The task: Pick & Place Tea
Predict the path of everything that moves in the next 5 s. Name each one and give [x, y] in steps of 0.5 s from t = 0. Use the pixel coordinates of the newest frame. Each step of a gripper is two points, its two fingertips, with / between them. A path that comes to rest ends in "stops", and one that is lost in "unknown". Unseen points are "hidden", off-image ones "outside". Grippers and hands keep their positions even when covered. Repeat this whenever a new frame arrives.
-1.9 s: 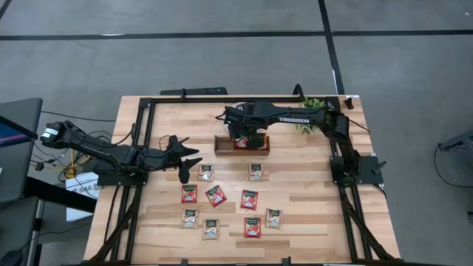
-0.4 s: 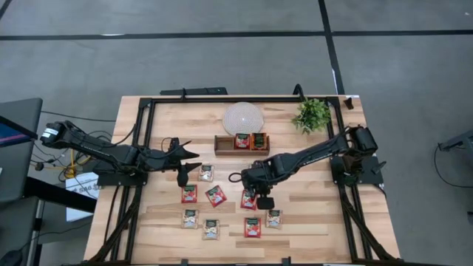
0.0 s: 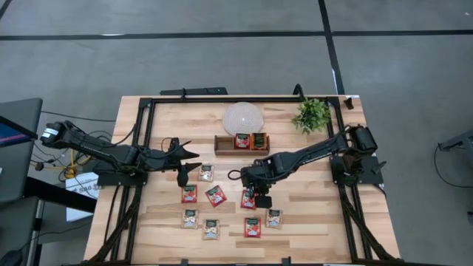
red tea packet: [249, 199] [249, 199] [249, 199] [249, 197] [250, 195] [249, 188] [245, 163] [242, 142] stops
robot's right gripper: [255, 191]/[255, 190] [254, 194]/[254, 185] [251, 196]/[252, 187] [252, 194]/[253, 189] [253, 192]/[253, 191] [251, 184]/[251, 184] [246, 148]/[246, 148] [246, 135]/[246, 135] stops

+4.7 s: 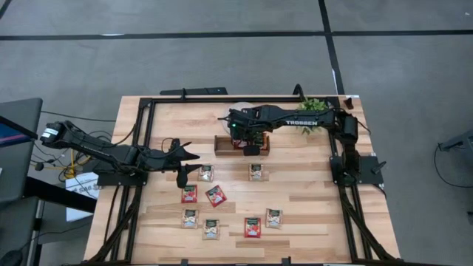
robot's right gripper: [244, 136]/[244, 136] [244, 135]/[244, 135] [244, 136]/[244, 136] [244, 136]/[244, 136] [244, 139]/[244, 135] [254, 168]/[253, 164] [252, 210]/[250, 206] [255, 222]/[254, 217] [253, 222]/[252, 218] [255, 222]/[254, 218] [254, 216]/[254, 216]

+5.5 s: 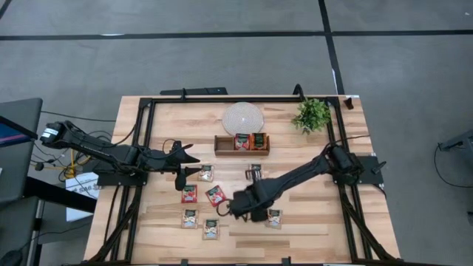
robot's left gripper: [201, 161]/[202, 169] [201, 161]/[202, 169] [201, 159]/[202, 166] [201, 158]/[202, 165] [201, 158]/[203, 165] [201, 158]/[203, 165] [201, 158]/[203, 165] [200, 159]/[203, 164] [202, 160]/[204, 165] [212, 154]/[214, 161] [221, 170]/[224, 177]
robot's right gripper: [252, 192]/[252, 192] [245, 152]/[245, 152] [246, 136]/[246, 136] [243, 134]/[242, 134] [244, 137]/[244, 137] [243, 140]/[243, 140] [245, 139]/[244, 134] [258, 149]/[257, 143] [288, 149]/[289, 143] [303, 157]/[305, 153] [311, 159]/[310, 156]

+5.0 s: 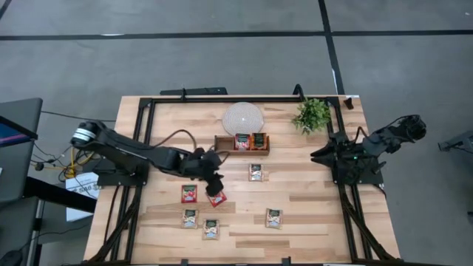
robot's left gripper: [221, 170]/[224, 177] [214, 182]/[219, 187] [213, 183]/[218, 189] [211, 185]/[216, 191] [209, 185]/[214, 190] [210, 187]/[216, 192] [210, 188]/[215, 193] [209, 184]/[214, 190] [208, 187]/[213, 193] [210, 189]/[212, 192] [209, 190]/[209, 190]

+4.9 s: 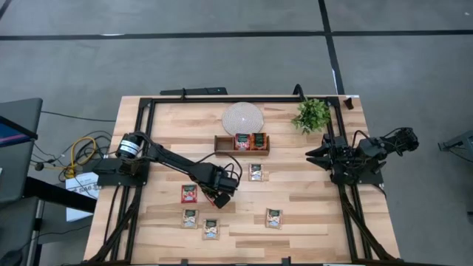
red tea packet: [214, 196] [215, 193] hidden hidden [257, 151] [258, 151] [258, 152] [257, 152] [257, 151] [252, 146] [244, 139]
robot's left gripper: [211, 190]/[211, 190] [216, 178]/[216, 178] [233, 155]/[233, 155] [251, 147]/[251, 147] [253, 146]/[253, 146] [253, 146]/[253, 146] [253, 145]/[253, 145] [253, 146]/[253, 146] [253, 146]/[253, 146] [246, 140]/[248, 148] [212, 145]/[217, 154]
robot's right gripper: [306, 159]/[305, 155] [306, 159]/[305, 155] [308, 156]/[306, 153] [300, 155]/[300, 151] [279, 154]/[280, 145] [262, 152]/[263, 143] [254, 154]/[255, 144] [255, 152]/[256, 148] [256, 150]/[256, 150] [256, 144]/[256, 144] [243, 140]/[243, 140]

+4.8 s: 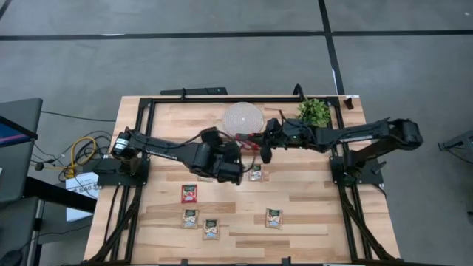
robot's left gripper: [222, 142]/[225, 152] [201, 150]/[207, 158] [191, 153]/[198, 161] stops
robot's right gripper: [249, 139]/[249, 139] [240, 138]/[240, 138] [241, 134]/[241, 134] [241, 133]/[241, 133] [242, 133]/[242, 133] [242, 134]/[242, 134] [241, 134]/[241, 134] [240, 136]/[240, 136] [243, 134]/[243, 134] stops

